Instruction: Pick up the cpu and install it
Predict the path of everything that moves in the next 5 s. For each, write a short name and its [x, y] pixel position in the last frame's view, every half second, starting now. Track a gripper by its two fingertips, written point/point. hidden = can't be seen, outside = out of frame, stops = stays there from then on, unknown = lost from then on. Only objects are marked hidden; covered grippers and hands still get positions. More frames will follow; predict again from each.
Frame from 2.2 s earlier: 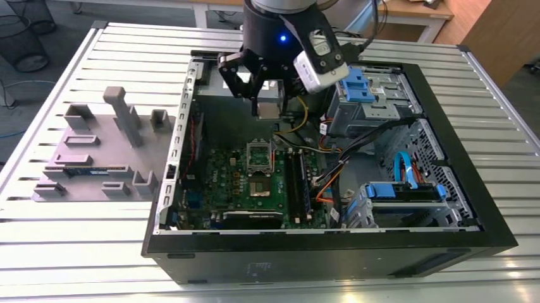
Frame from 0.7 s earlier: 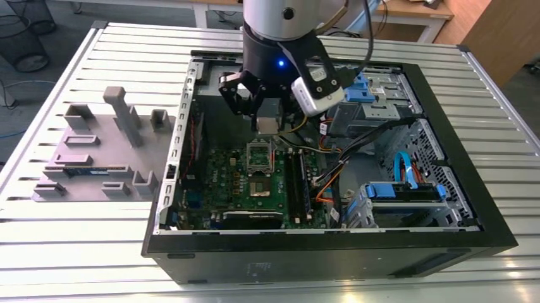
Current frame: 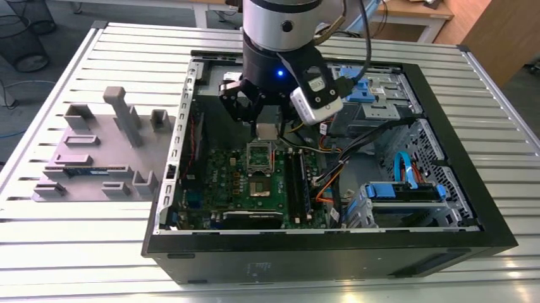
square silver CPU: [267, 131] [267, 134] [266, 136] [266, 136] [266, 136] [266, 137] [266, 138] [266, 141] [266, 143] [266, 145] [266, 148]
gripper: [281, 138]/[258, 140] [280, 142]/[257, 143] [280, 143]/[257, 144] [280, 143]/[257, 144] [280, 144]/[257, 145] [280, 144]/[257, 146] [280, 145]/[257, 146] [280, 146]/[257, 147] [280, 148]/[257, 150] [280, 152]/[257, 153] [280, 155]/[258, 156]

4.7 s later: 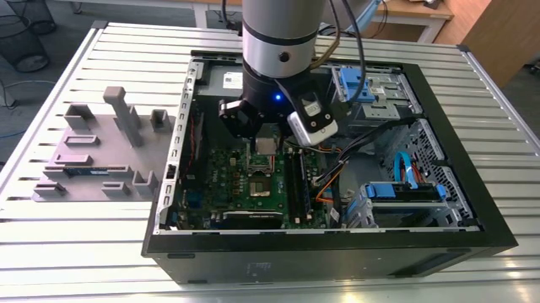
square silver CPU: [266, 146] [266, 150] [265, 153] [265, 156] [265, 156] [265, 157] [265, 157] [264, 158] [264, 162] [264, 165] [264, 168]
gripper: [280, 153]/[257, 154] [280, 156]/[258, 157] [280, 159]/[258, 160] [280, 163]/[258, 163] [280, 164]/[257, 165] [280, 164]/[257, 165] [280, 164]/[257, 165] [279, 166]/[257, 166] [279, 168]/[257, 169] [279, 173]/[257, 173] [279, 176]/[258, 176]

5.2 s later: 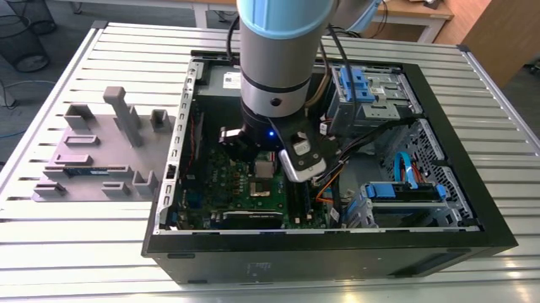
square silver CPU: [264, 169] [264, 171] [263, 172] [263, 175] [263, 177] [263, 180] [262, 181] stops
gripper: [279, 177]/[258, 177] [279, 179]/[258, 178] [279, 180]/[258, 180] [279, 183]/[258, 183] [278, 186]/[258, 185] [278, 188]/[257, 187] [277, 190]/[257, 189] [277, 192]/[256, 191] stops

